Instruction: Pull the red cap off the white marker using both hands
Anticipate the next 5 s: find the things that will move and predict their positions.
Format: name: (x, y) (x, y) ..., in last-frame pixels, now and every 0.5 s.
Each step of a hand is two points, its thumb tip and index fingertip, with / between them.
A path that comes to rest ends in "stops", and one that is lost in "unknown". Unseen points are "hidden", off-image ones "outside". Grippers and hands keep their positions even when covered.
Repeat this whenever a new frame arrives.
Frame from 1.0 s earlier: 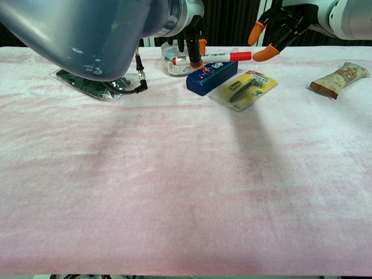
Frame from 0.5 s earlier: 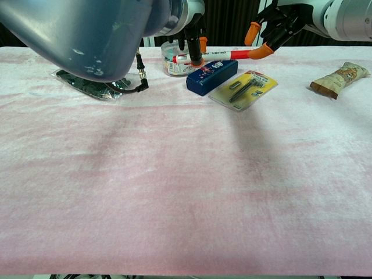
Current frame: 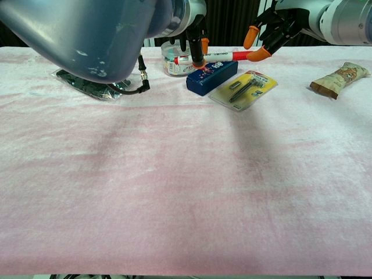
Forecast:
white marker: (208, 58) (209, 59) (210, 59) (209, 59) (206, 57) (176, 66) (141, 90) (127, 112) (124, 113) stops
red marker cap: (243, 56) (244, 58) (245, 58) (247, 55) (257, 49) (274, 65) (276, 103) (262, 133) (266, 134) stops
left robot hand: (201, 66)/(205, 55) (202, 66)/(205, 55) (203, 67)/(206, 55) (202, 67)/(206, 56) (198, 66)/(202, 54) (167, 74)/(171, 62) (130, 96)/(138, 83) (119, 116)/(133, 87) (103, 87)/(123, 40) (78, 46)/(96, 0) outside
right robot hand: (246, 56)/(246, 48) (248, 59)/(248, 52) (247, 61)/(248, 53) (248, 59)/(250, 52) (258, 53)/(261, 46) (276, 70)/(278, 62) (281, 104)/(279, 92) (279, 120)/(274, 90) (292, 106)/(288, 61) outside outside

